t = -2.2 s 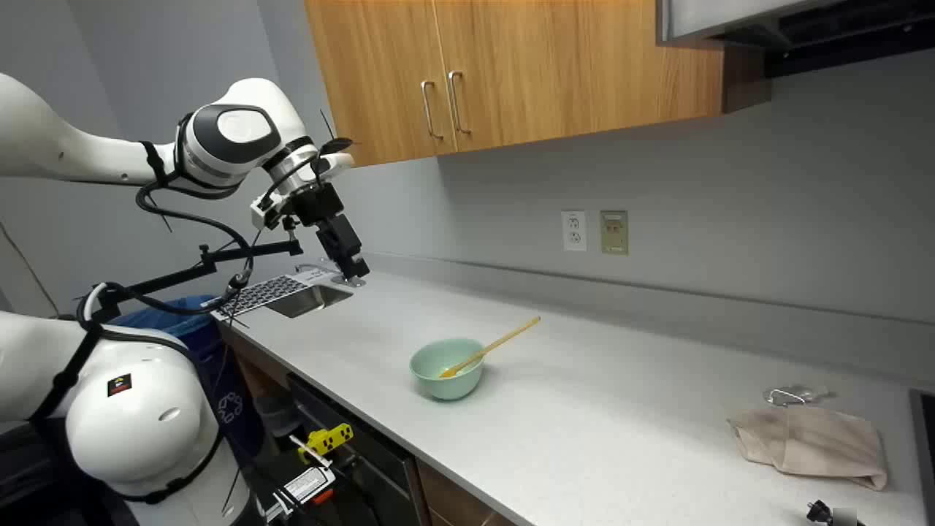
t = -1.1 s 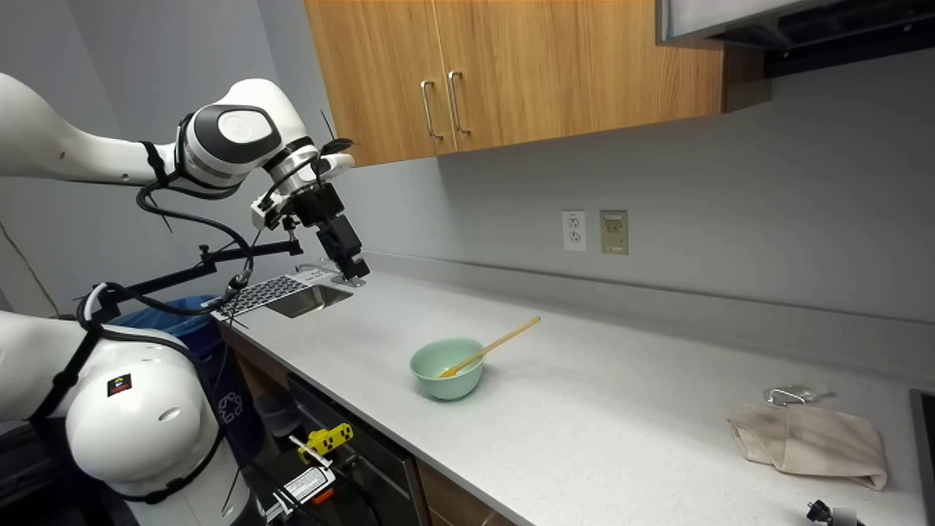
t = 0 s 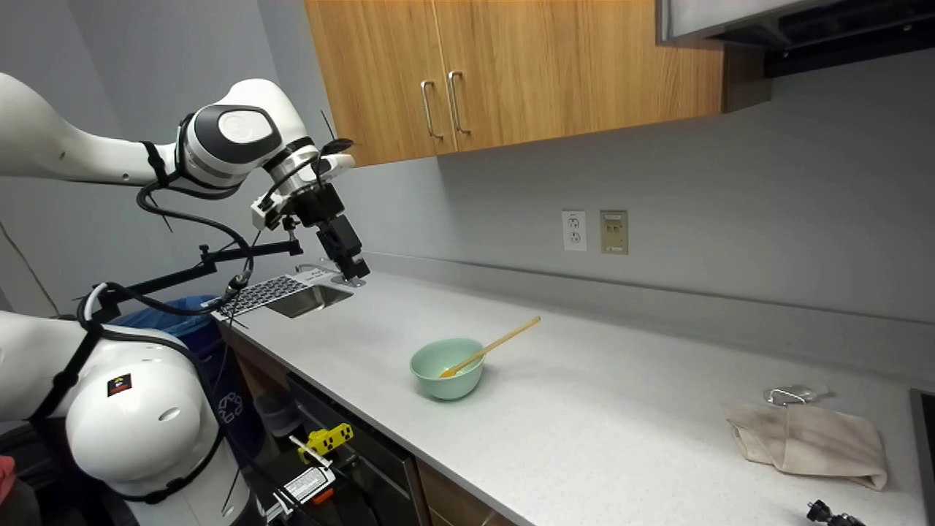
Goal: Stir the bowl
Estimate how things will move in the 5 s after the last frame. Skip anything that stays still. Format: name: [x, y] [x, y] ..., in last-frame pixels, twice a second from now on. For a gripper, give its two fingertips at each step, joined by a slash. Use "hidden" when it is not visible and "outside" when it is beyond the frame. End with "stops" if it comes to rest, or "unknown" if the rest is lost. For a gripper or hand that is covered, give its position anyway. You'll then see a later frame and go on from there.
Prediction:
gripper: [365, 274]/[354, 276] [369, 279]/[358, 280] [370, 283]/[360, 284] [400, 295]/[397, 287] [407, 293]/[409, 281] [422, 297]/[423, 283] [466, 309]/[463, 294] [472, 317]/[469, 300] [497, 321]/[493, 301] [500, 322]/[496, 302] [513, 333]/[507, 313]

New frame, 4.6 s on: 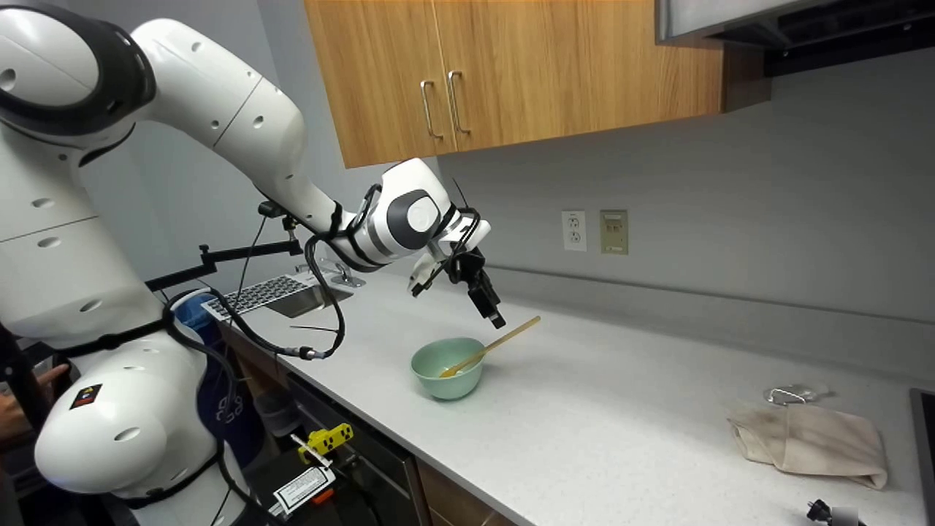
gripper: [501, 325]/[496, 305] [517, 334]/[511, 315] [531, 338]/[527, 319] [538, 333]/[536, 325] [540, 328]/[539, 326] [544, 307]/[543, 305] [538, 299]/[537, 297] [529, 301]/[529, 299] [526, 309]/[526, 307] [527, 305]/[527, 303] [523, 279]/[523, 278]

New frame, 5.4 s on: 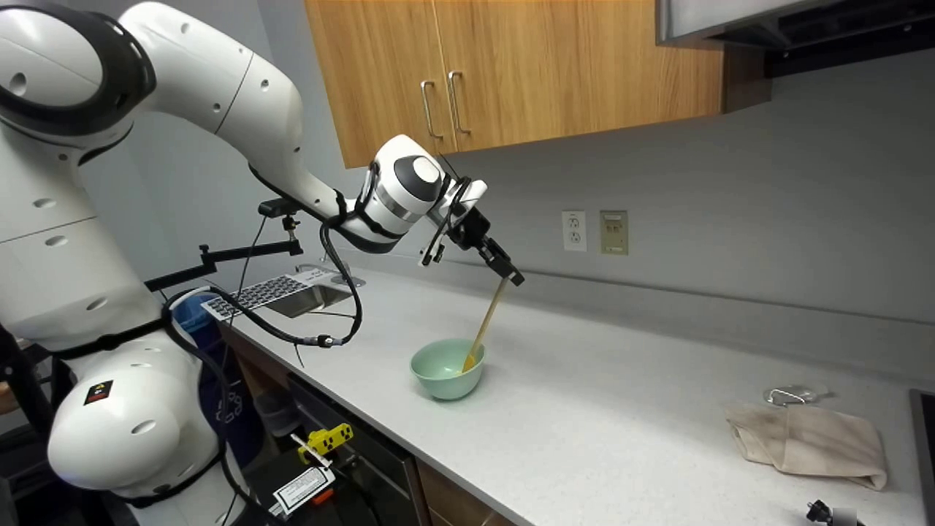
yellow spatula with wooden handle: [484, 327] [474, 344] [476, 339] [482, 327] [479, 327] [463, 334] [460, 336] [468, 331] [473, 327] [463, 333] [466, 331]
gripper: [521, 282]/[521, 281] [522, 309]/[521, 307] [527, 302]/[527, 300] [532, 277]/[531, 276] [521, 281]/[520, 280] [511, 288]/[510, 286] [509, 294]/[508, 292] [512, 286]/[510, 284] [520, 279]/[519, 278] [508, 288]/[507, 286] [510, 291]/[509, 289]

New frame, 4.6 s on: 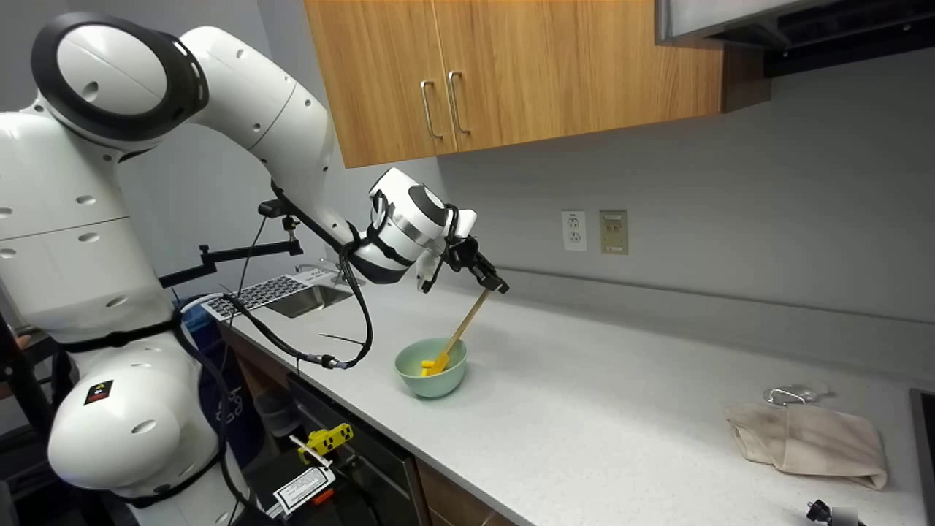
gripper: [505, 291]/[505, 289] [514, 287]/[513, 285] [521, 277]/[520, 276] [507, 292]/[506, 290] [513, 289]/[512, 288] [520, 276]/[519, 275] [510, 288]/[509, 286] [509, 294]/[508, 293] [525, 285]/[524, 284] [515, 290]/[514, 289] [510, 297]/[509, 296]

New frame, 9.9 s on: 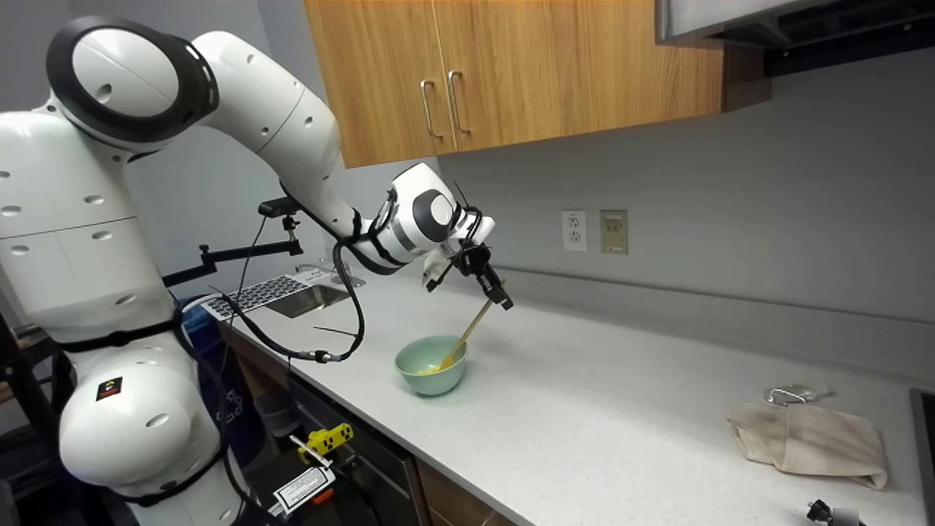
gripper: [510, 307]/[509, 306] [520, 300]/[519, 299] [505, 302]/[504, 301] [519, 296]/[518, 295] [506, 302]/[506, 301] [513, 301]/[512, 299] [516, 300]/[515, 299] [512, 306]/[511, 304] [538, 294]/[537, 293] [522, 307]/[520, 305] [513, 313]/[508, 306]

